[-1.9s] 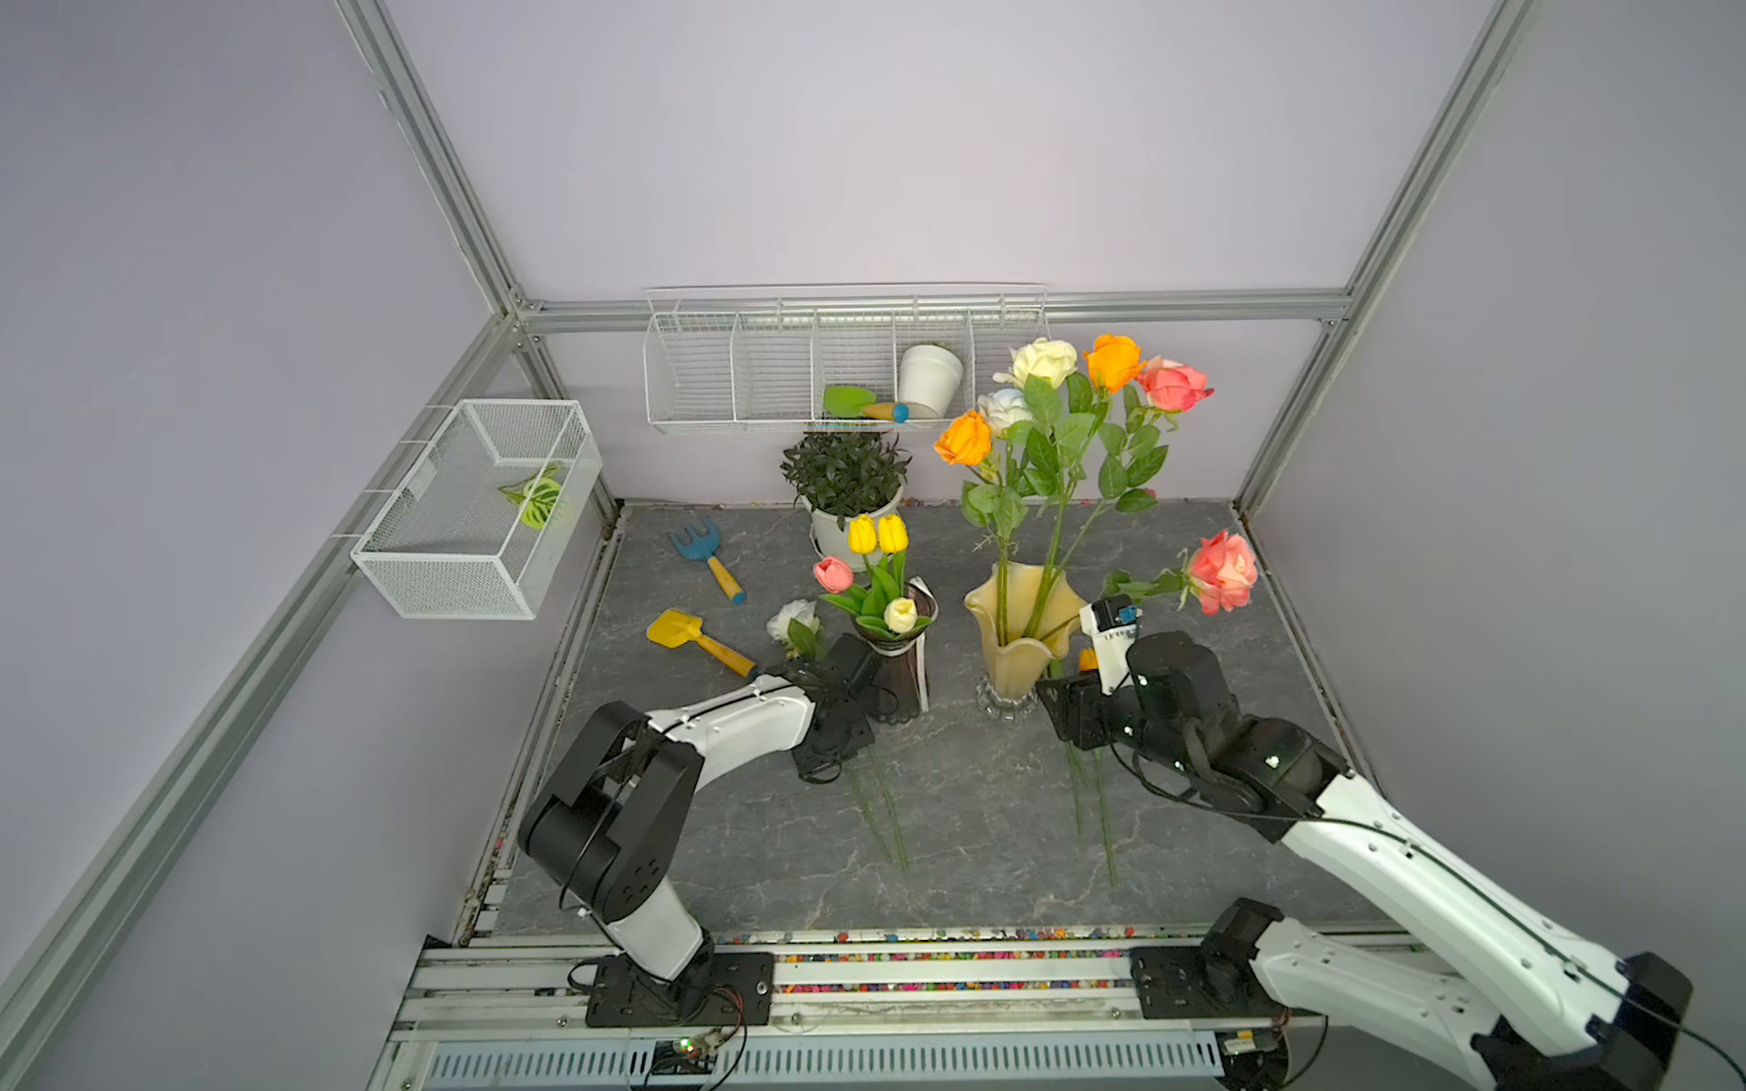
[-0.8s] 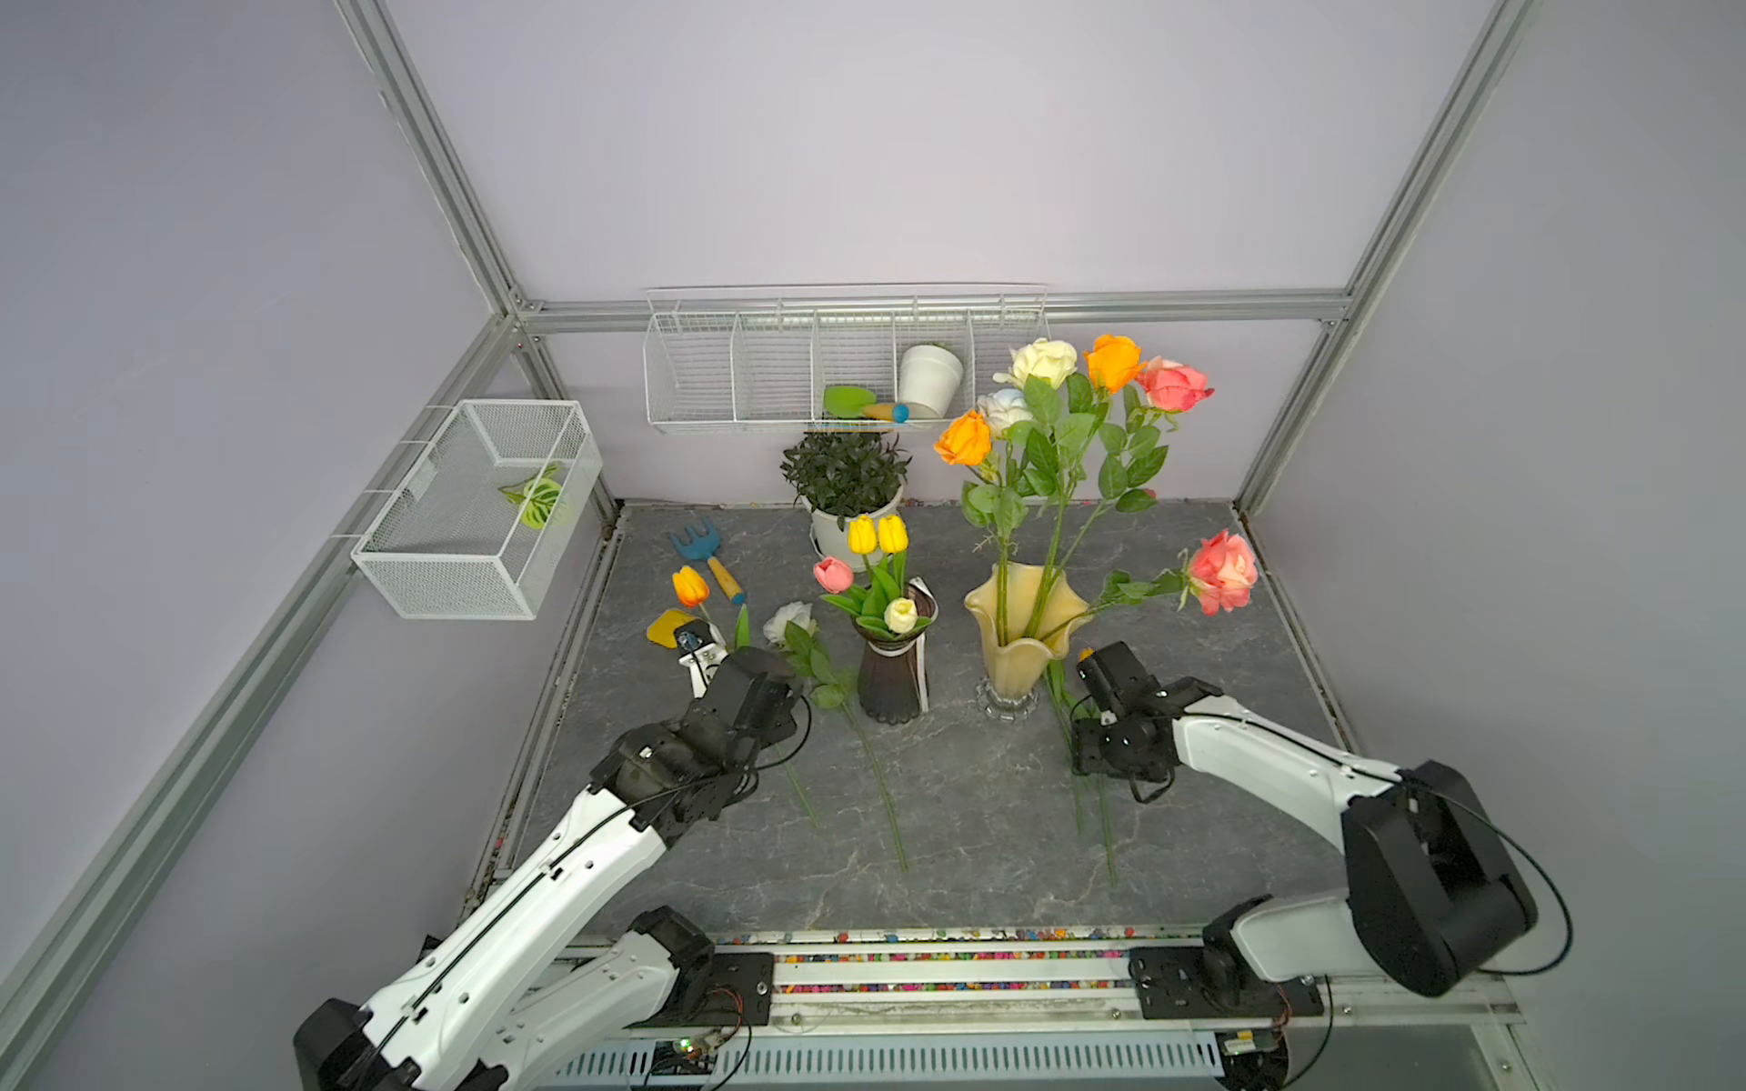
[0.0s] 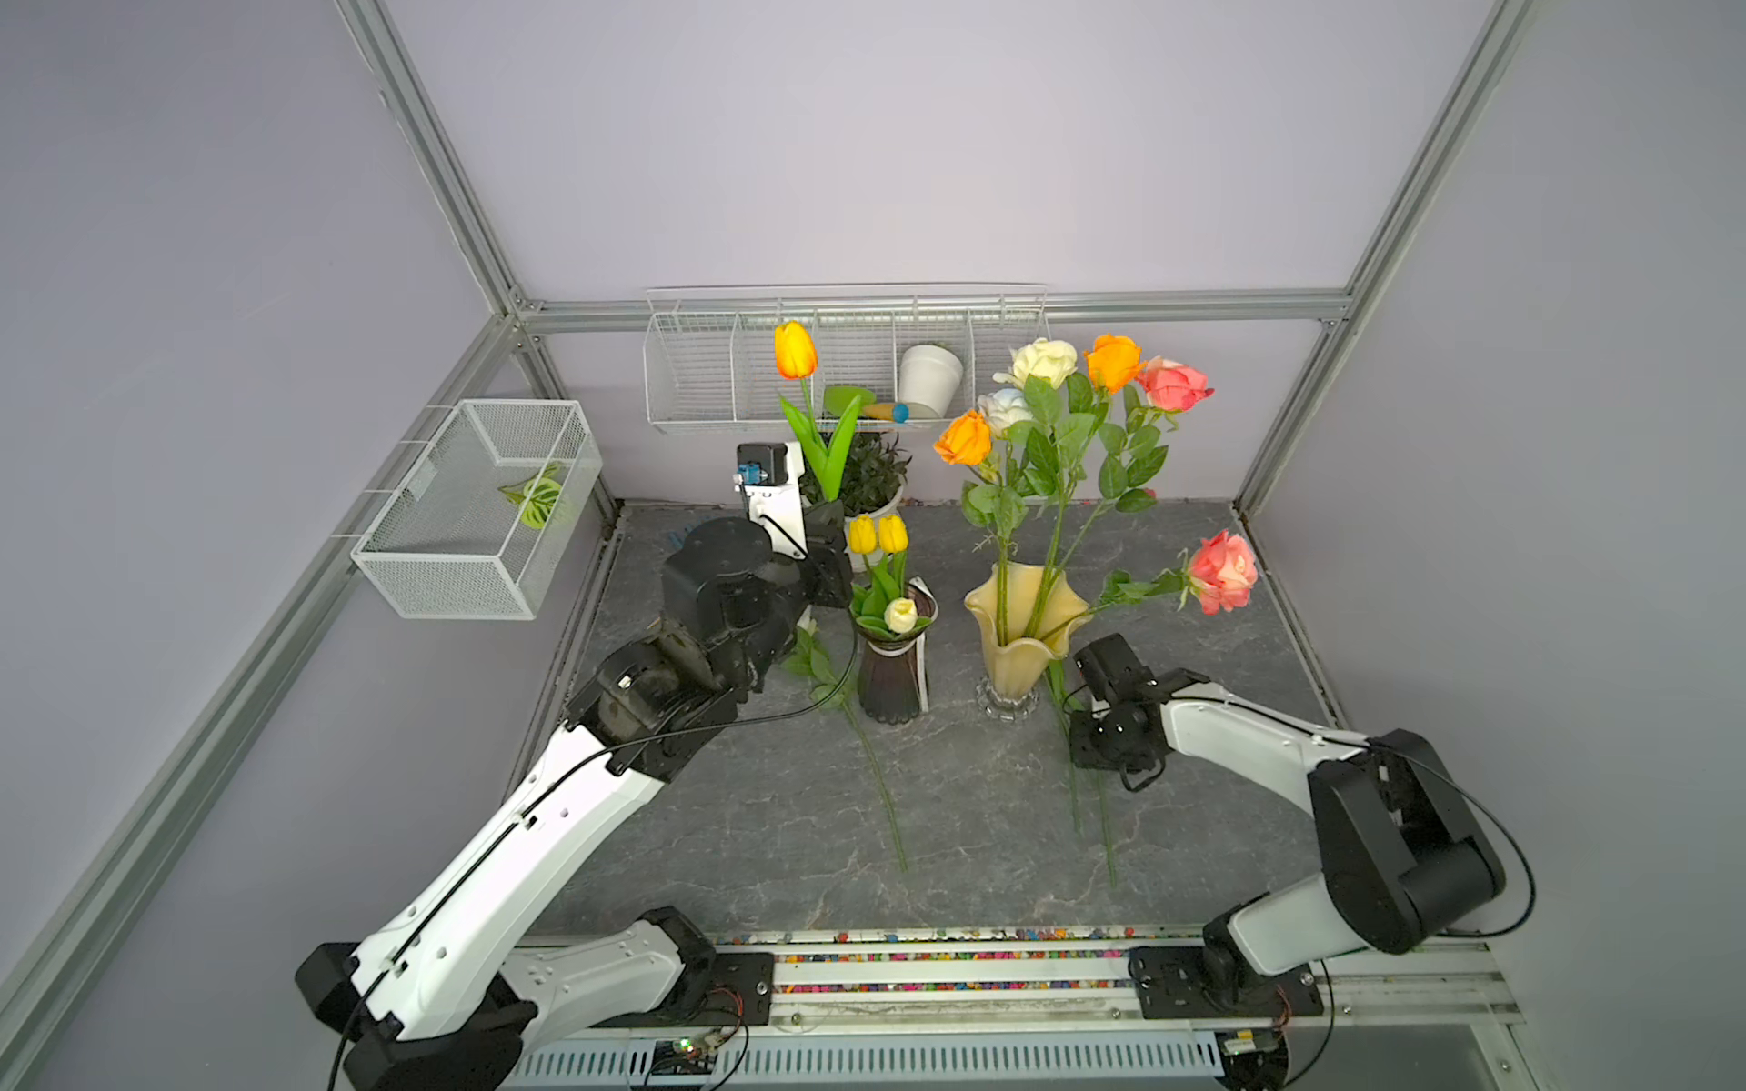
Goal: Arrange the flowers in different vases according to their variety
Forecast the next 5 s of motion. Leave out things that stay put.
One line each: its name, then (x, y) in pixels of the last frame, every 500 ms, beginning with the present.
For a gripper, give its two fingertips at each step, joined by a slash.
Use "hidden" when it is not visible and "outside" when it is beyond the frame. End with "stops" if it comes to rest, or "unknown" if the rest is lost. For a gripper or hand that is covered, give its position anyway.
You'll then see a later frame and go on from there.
orange-yellow tulip: (827, 477) (878, 428) (908, 458) (907, 534) (906, 603) stops
orange-yellow tulip: (1099, 761) (1099, 761) (1099, 761) (1097, 759) (1096, 758) (1106, 750) (1168, 711) (1213, 642) (1169, 520) (1007, 439) (909, 444)
robot's left gripper: (833, 507)/(836, 507) (886, 459)/(889, 460) (910, 475)/(913, 476) (914, 501)/(922, 504) (867, 475)/(950, 506) (808, 465)/(902, 498) (777, 546)/(864, 556) (758, 687)/(826, 660) (785, 728)/(838, 692) (810, 747)/(855, 713) (827, 772)/(867, 740)
robot's right gripper: (1078, 754)/(1104, 757) (1085, 749)/(1112, 752) (1084, 754)/(1105, 757) (1089, 754)/(1098, 756) (1088, 754)/(1097, 755) (1090, 753)/(1095, 754) (1139, 713)/(1144, 715) (1214, 688)/(1219, 689) (1158, 561)/(1162, 559) (987, 453)/(992, 451) (889, 447)/(894, 444)

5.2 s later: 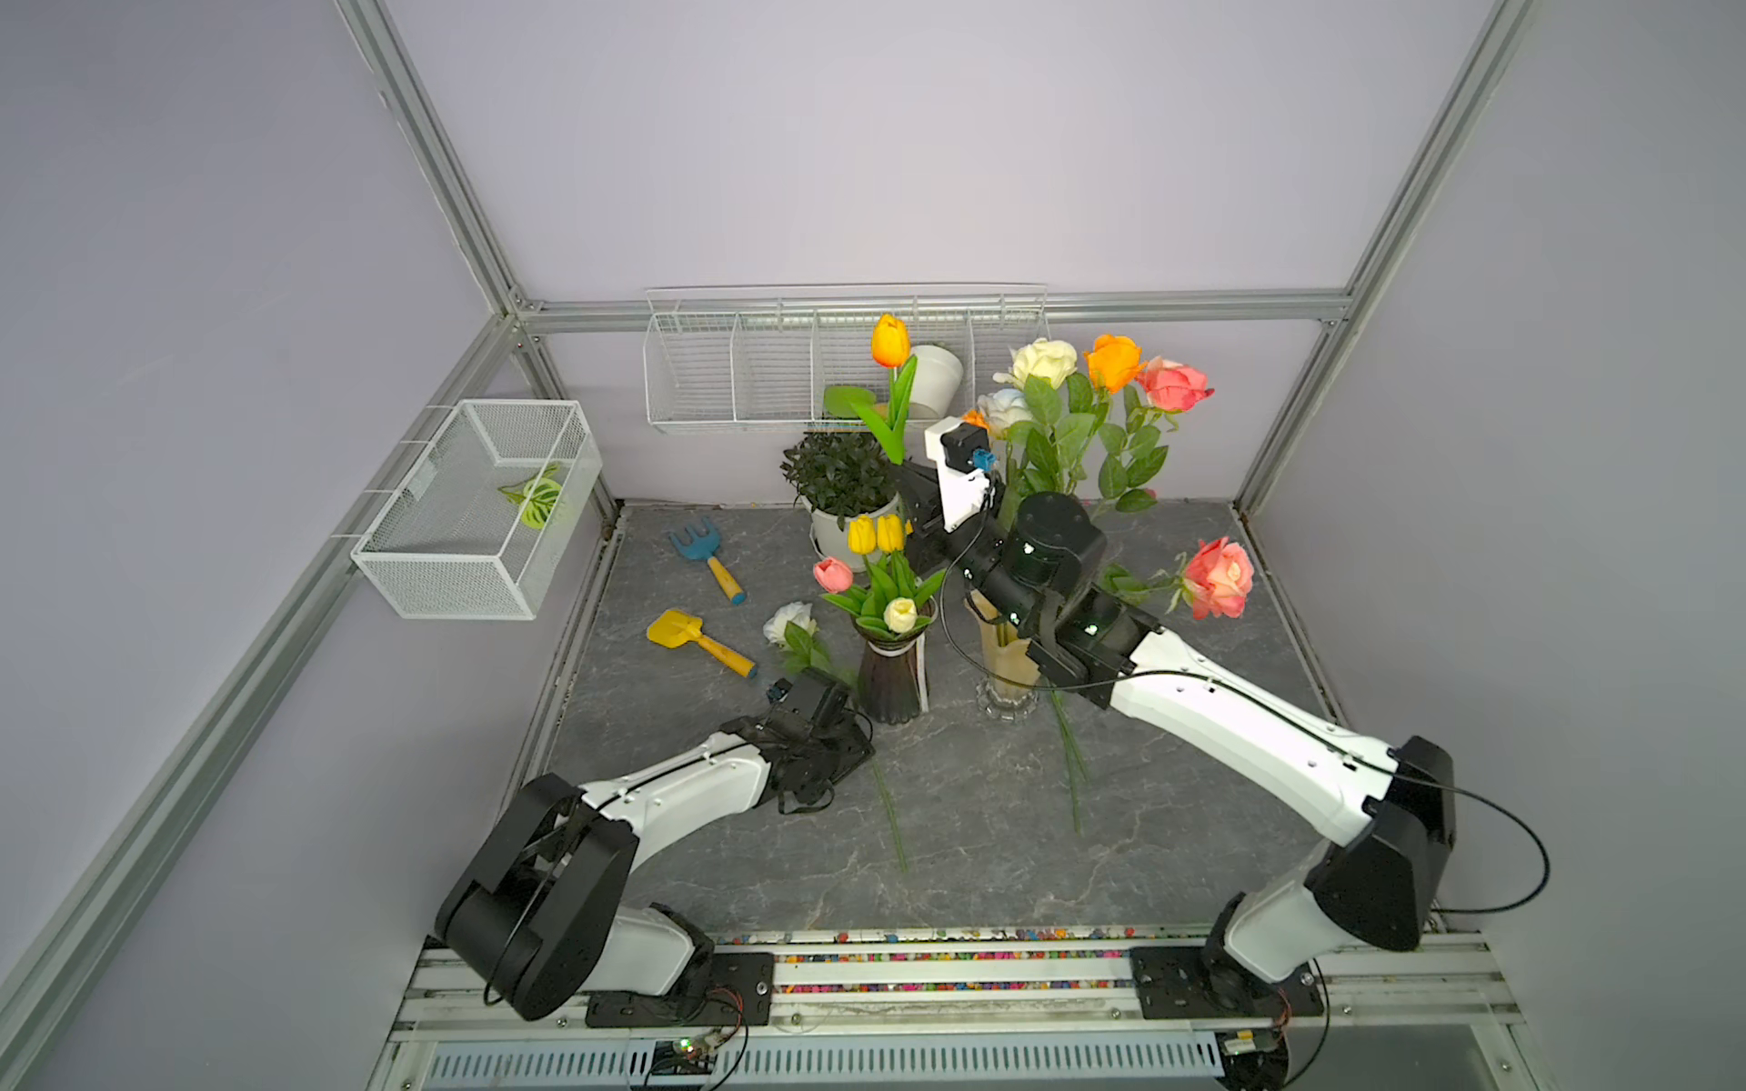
orange-yellow tulip: (898, 458) (902, 460) (900, 465) (892, 513) (883, 586) (883, 607) stops
robot's left gripper: (831, 775)/(867, 745) (844, 760)/(846, 758) (839, 754)/(841, 752) (837, 750)/(839, 749) (837, 749)/(840, 747) (835, 757)/(857, 737) (833, 761)/(865, 736) (810, 748)/(842, 723) (796, 705)/(824, 678) (798, 676)/(826, 651) (802, 684)/(829, 661)
robot's right gripper: (891, 467)/(896, 465) (897, 461)/(902, 458) (892, 475)/(897, 472) (872, 493)/(907, 474) (876, 523)/(948, 484) (982, 515)/(1034, 485) (1042, 561)/(1089, 533) (1050, 584)/(1091, 560) (1069, 619)/(1106, 596) stops

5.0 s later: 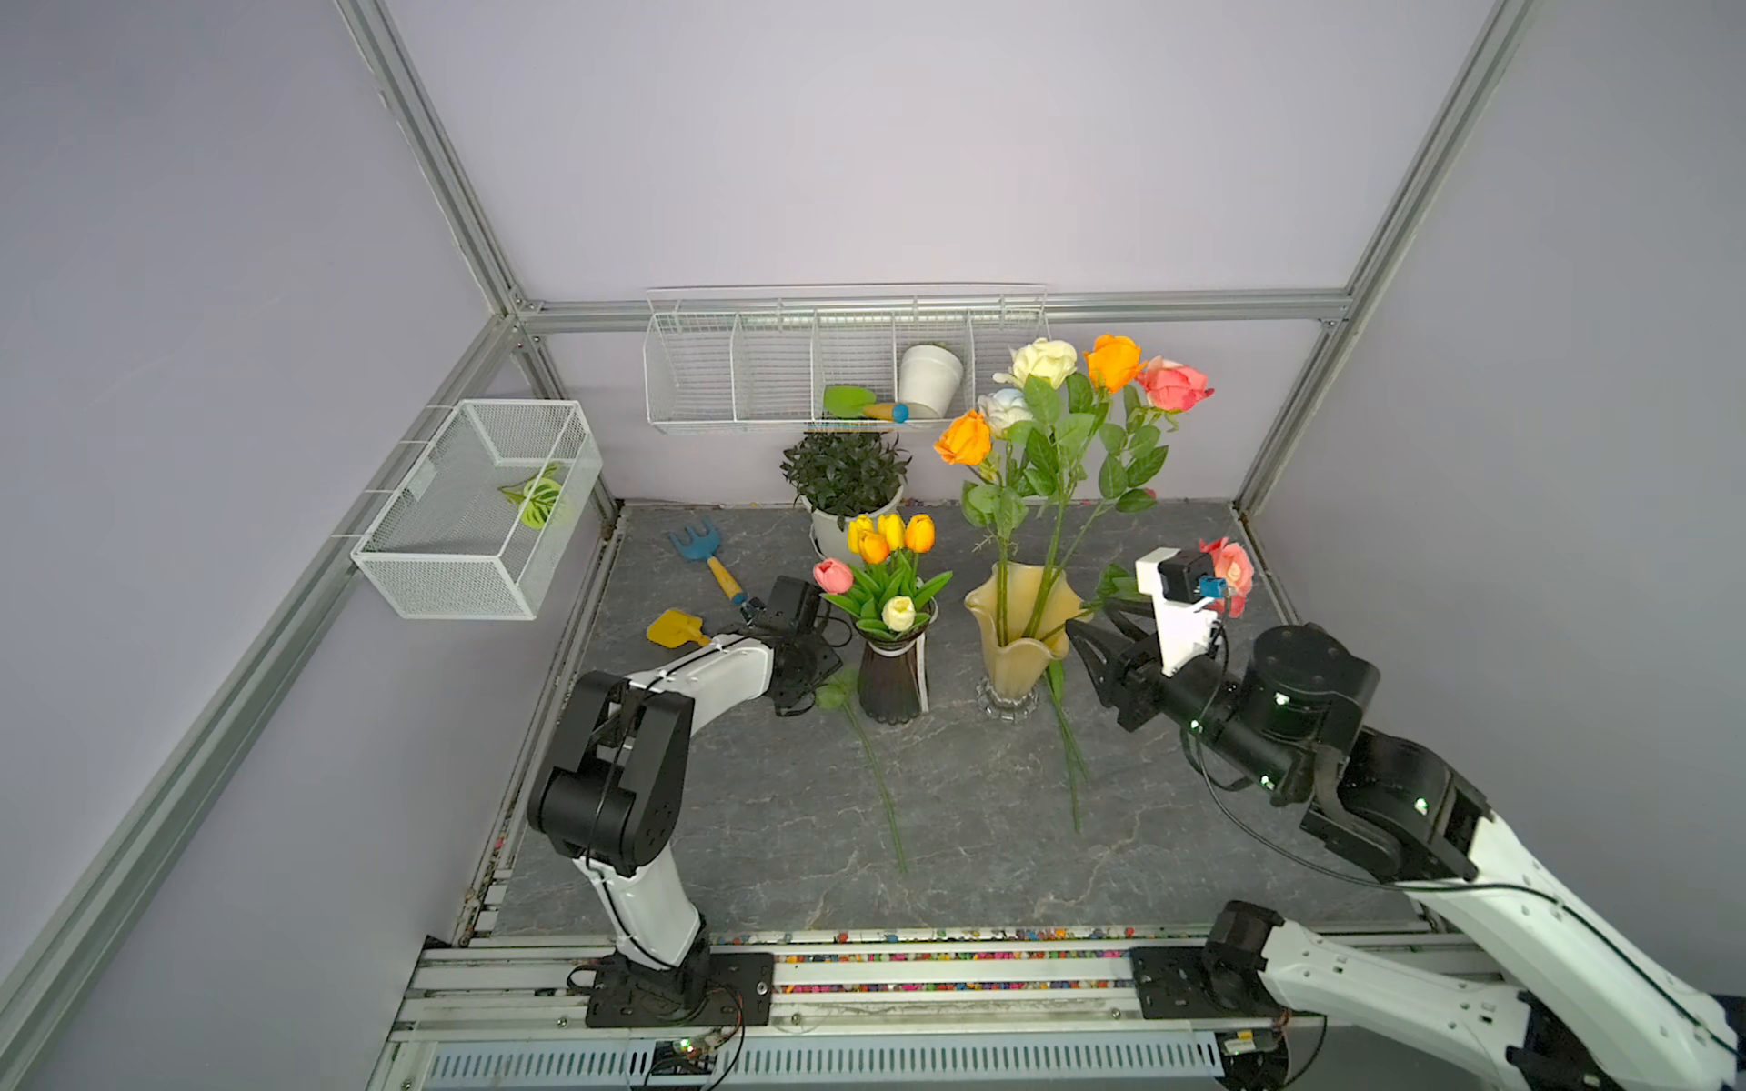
bluish-white rose: (838, 715) (838, 715) (838, 715) (838, 715) (838, 715) (838, 715) (836, 715) (833, 719) (837, 726) (840, 734) (798, 680)
robot's left gripper: (802, 684)/(829, 661) (807, 682)/(835, 660) (748, 648)/(790, 617) (694, 648)/(756, 617) (682, 652)/(750, 629) (679, 656)/(749, 634) (674, 659)/(746, 638) (670, 660)/(742, 638) (670, 660)/(741, 639) (656, 661)/(728, 638) (548, 682)/(625, 651)
robot's right gripper: (1066, 625)/(1102, 604) (1058, 626)/(1094, 606) (1022, 740)/(1054, 715) (917, 814)/(953, 771) (864, 786)/(898, 751) (864, 789)/(886, 767) (852, 775)/(872, 758) (840, 749)/(858, 734) (849, 733)/(851, 731) (871, 740)/(874, 737) (838, 707)/(840, 704)

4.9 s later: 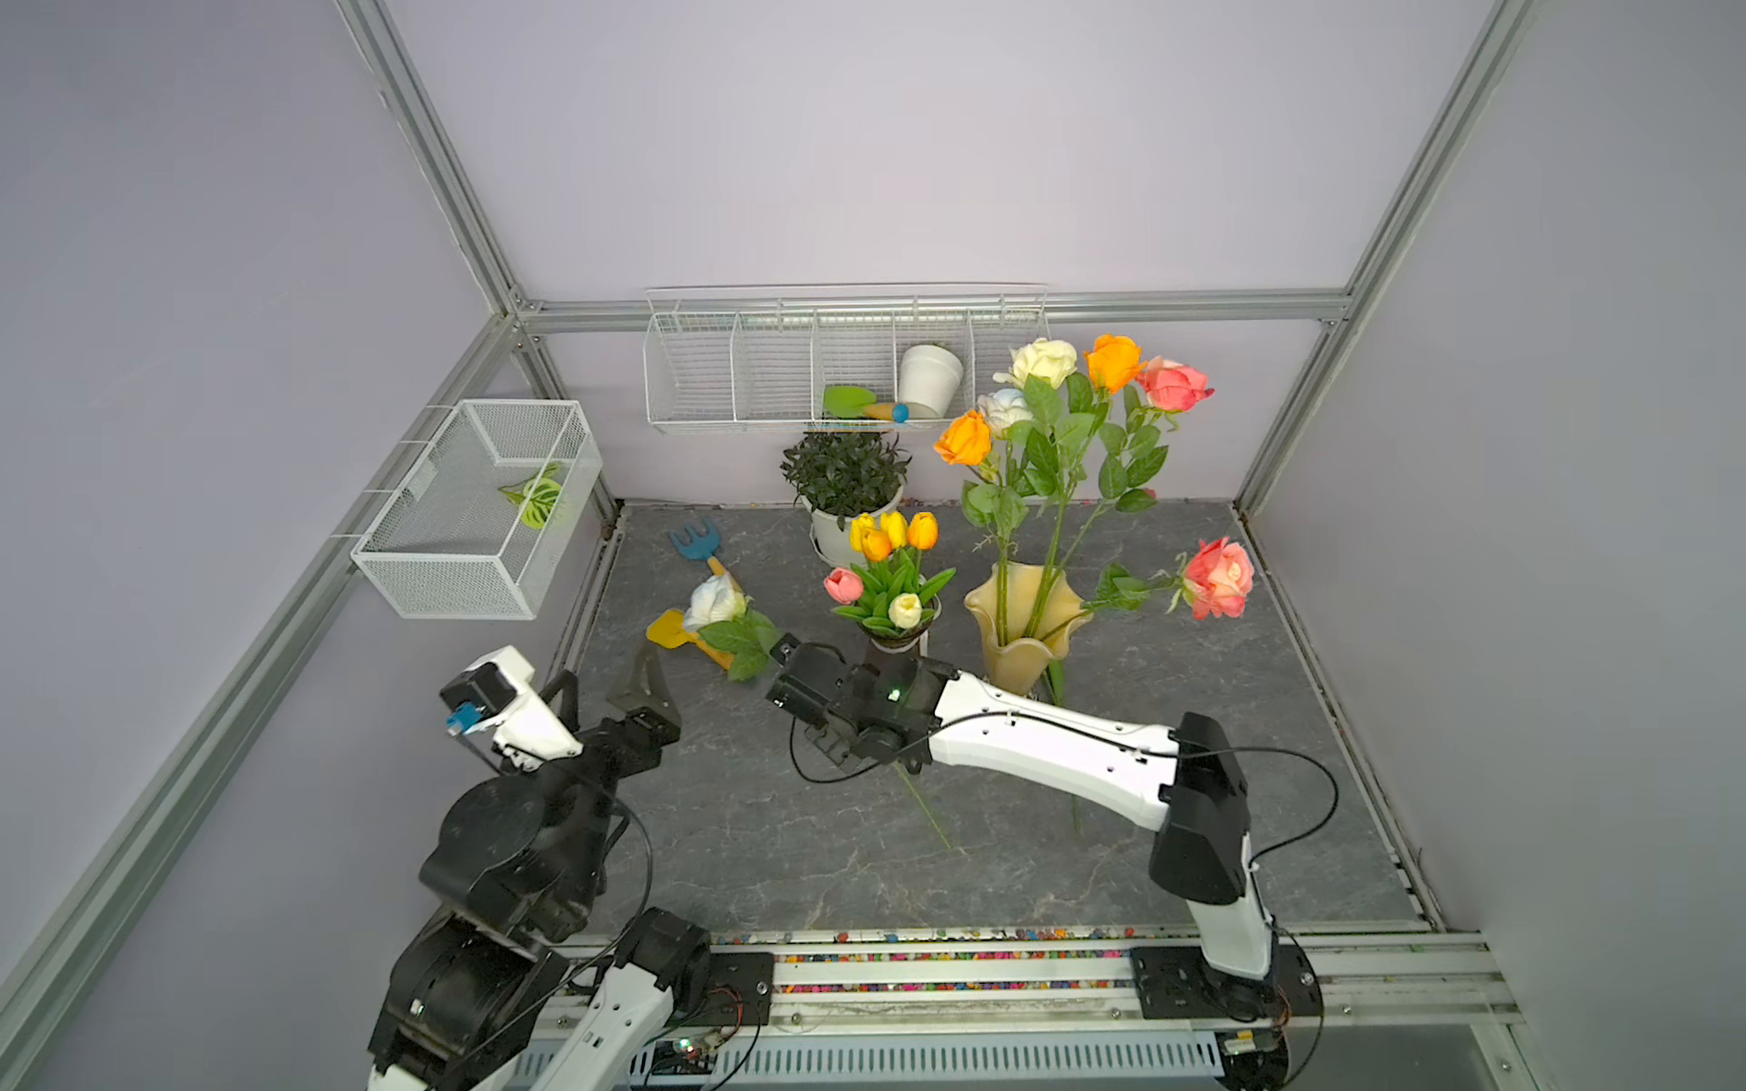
bluish-white rose: (805, 693) (772, 630) (857, 355) (938, 341) (952, 401) (974, 540) (953, 554) stops
robot's left gripper: (573, 671)/(650, 642) (501, 705)/(581, 683) (573, 661)/(653, 654) (732, 621)/(799, 632) (727, 622)/(797, 634) (739, 614)/(811, 626) (753, 592)/(824, 605) (875, 558)/(943, 594) (923, 641)/(987, 693) (895, 696)/(952, 752) (881, 695)/(940, 751)
robot's right gripper: (847, 708)/(850, 705) (826, 653)/(829, 649) (927, 477)/(932, 474) (981, 430)/(985, 429) (989, 473)/(993, 472) (993, 535)/(1034, 523) (992, 601)/(1038, 575) (1034, 685)/(1077, 659) (1081, 775)/(1113, 763) (1071, 767)/(1094, 763) (1072, 759)/(1091, 757)

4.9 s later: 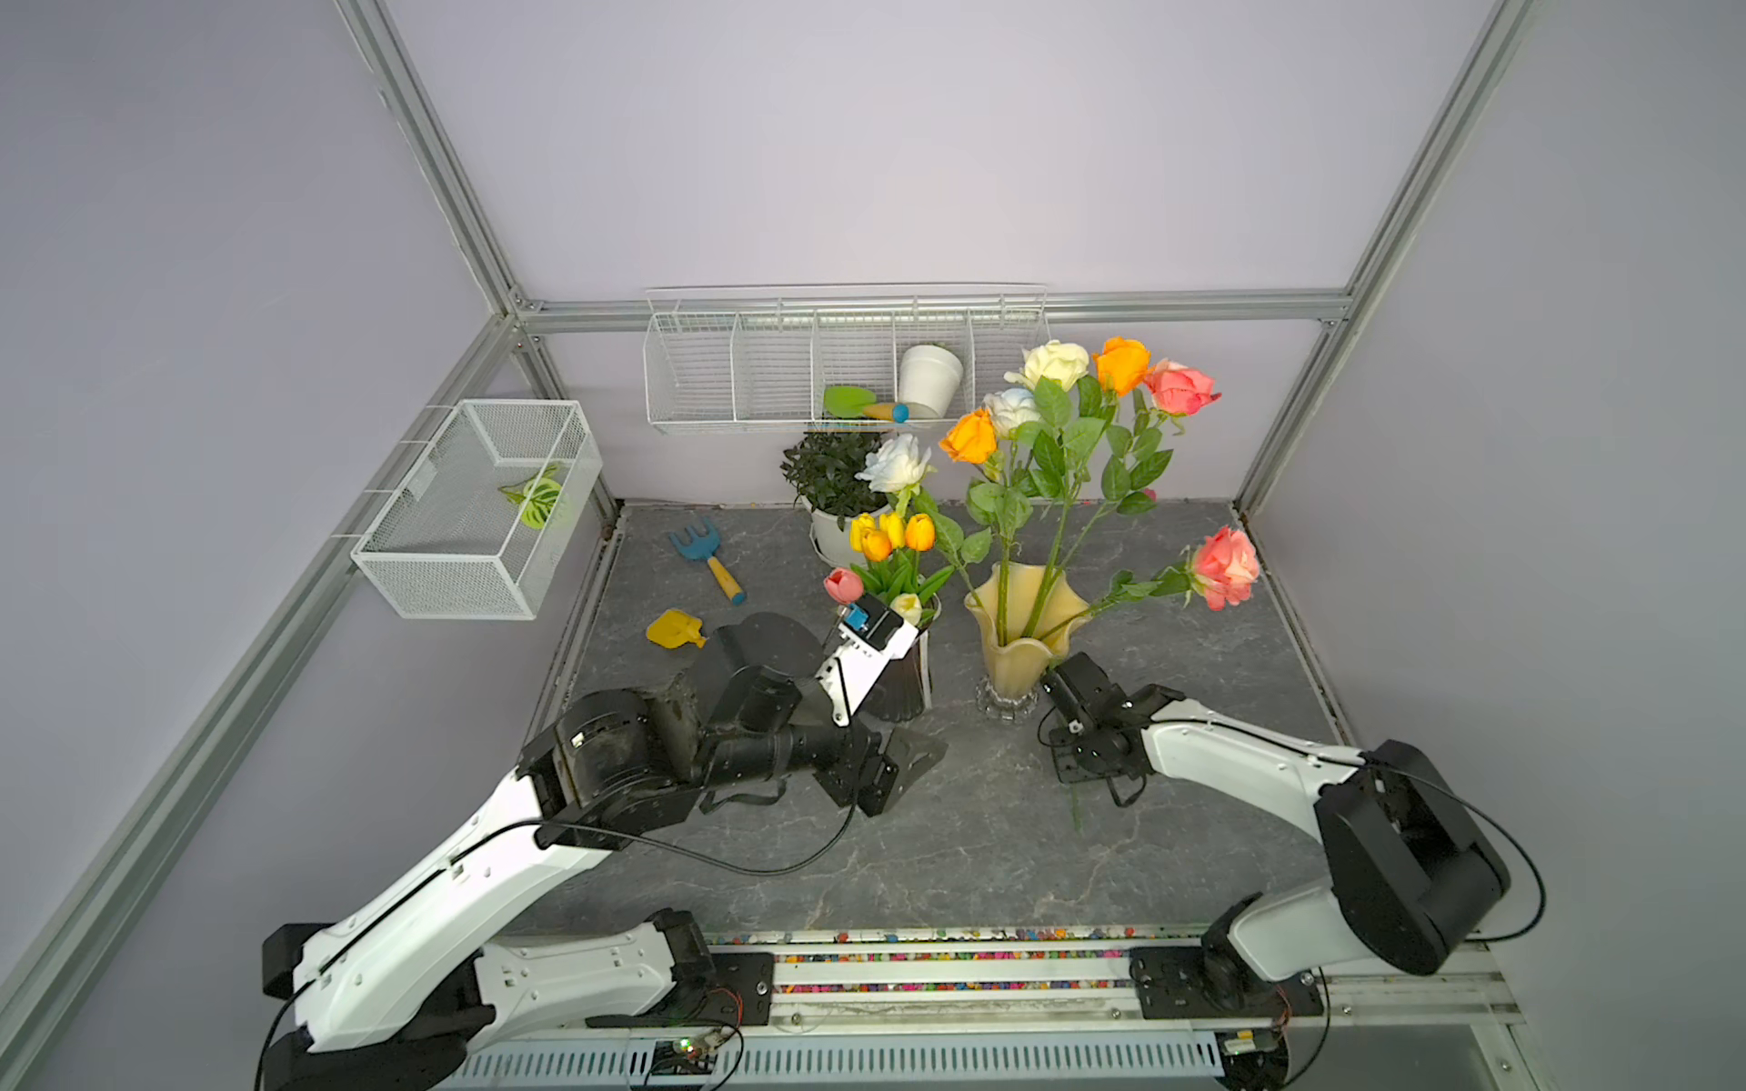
orange-yellow tulip: (1056, 696) (1056, 696) (1050, 690) (1054, 680) (1138, 628) (1288, 585) (1215, 435) (1124, 294) (1002, 334) (931, 388) (993, 383)
robot's left gripper: (884, 698)/(942, 753) (879, 689)/(938, 745) (875, 687)/(936, 743) (877, 687)/(937, 743) (849, 666)/(914, 719) (830, 649)/(899, 698) (814, 637)/(886, 684) (797, 631)/(871, 675) stops
robot's right gripper: (1071, 759)/(1090, 756) (1072, 758)/(1090, 756) (1065, 744)/(1074, 743) (1076, 756)/(1079, 756) (1128, 726)/(1132, 727) (1248, 714)/(1252, 716) (1257, 616)/(1262, 616) (1142, 493)/(1146, 491) (965, 570)/(968, 567) (910, 569)/(913, 568) (989, 531)/(993, 530)

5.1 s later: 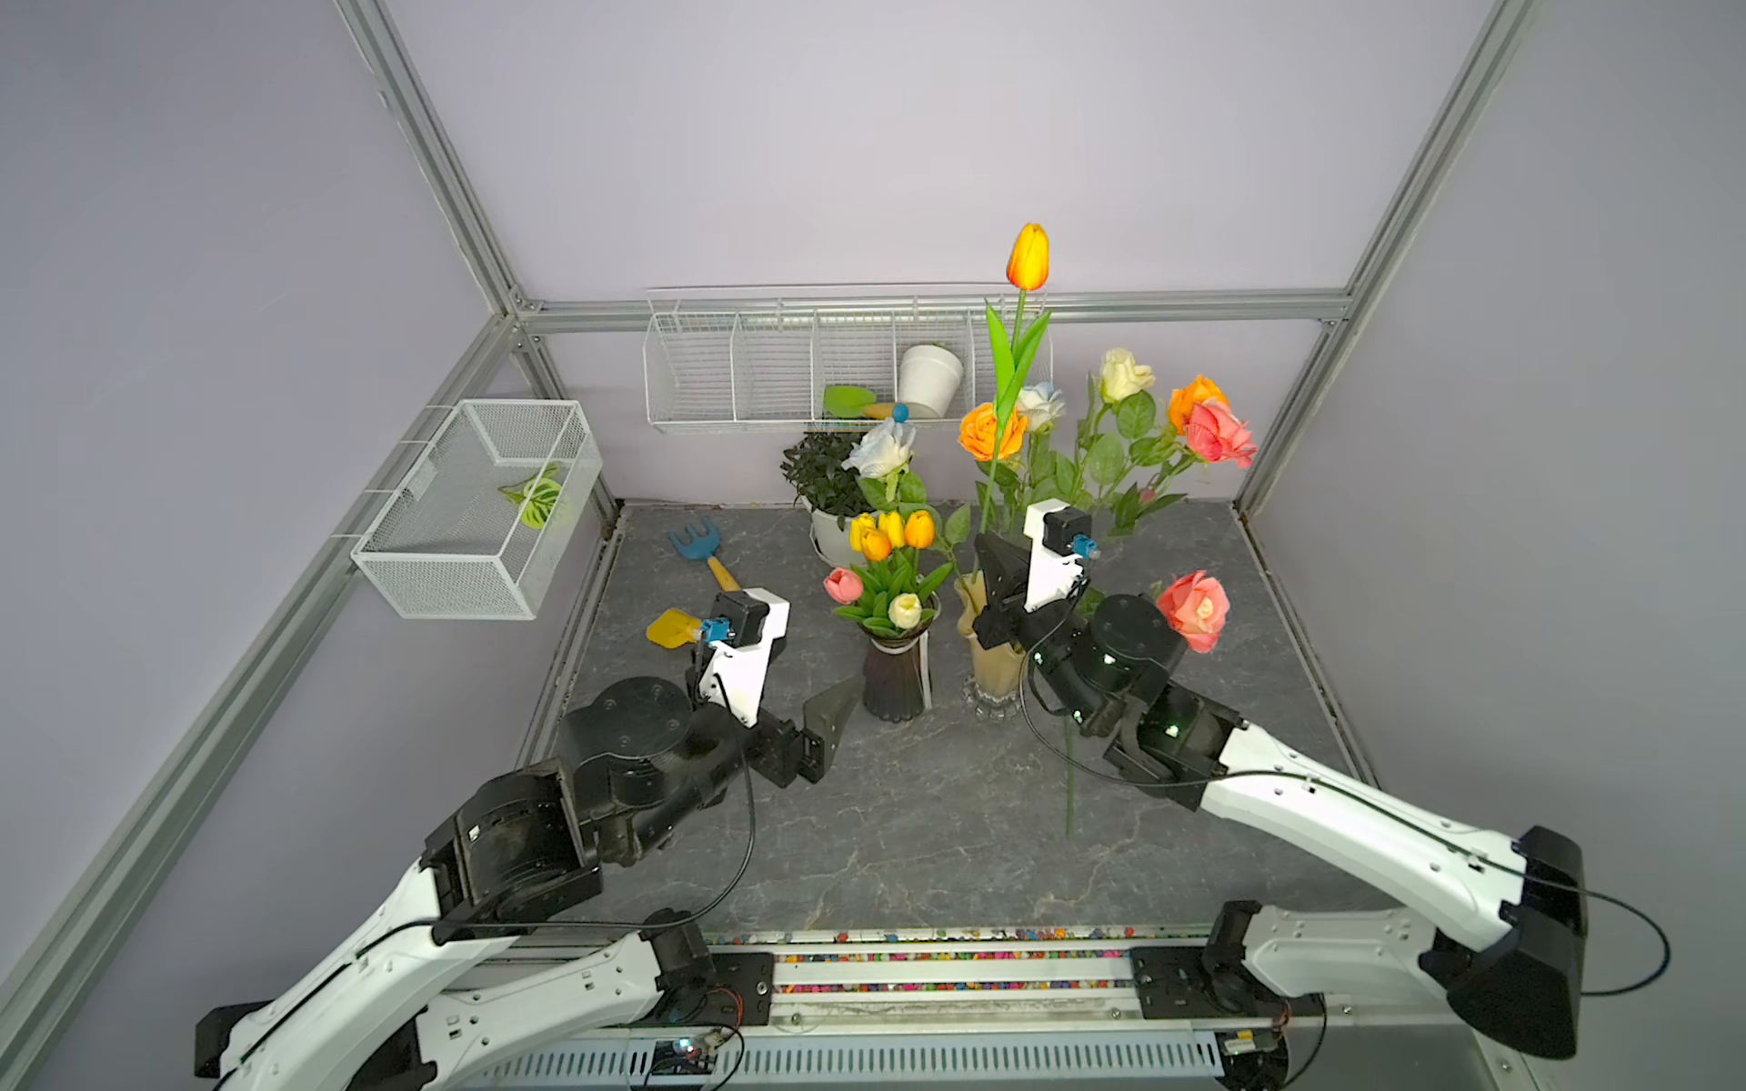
orange-yellow tulip: (1012, 379) (966, 431) (936, 453) (966, 434) (997, 421) (938, 472) (936, 472) (911, 472) (922, 483) (918, 590) (917, 619)
robot's right gripper: (977, 539)/(980, 538) (945, 567)/(948, 566) (923, 572)/(926, 571) (931, 563)/(934, 562) (965, 561)/(968, 560) (931, 592)/(933, 591) (924, 590)/(927, 588) (906, 587)/(908, 586) (909, 595)/(921, 590) (910, 606)/(953, 588) (930, 678)/(975, 650)

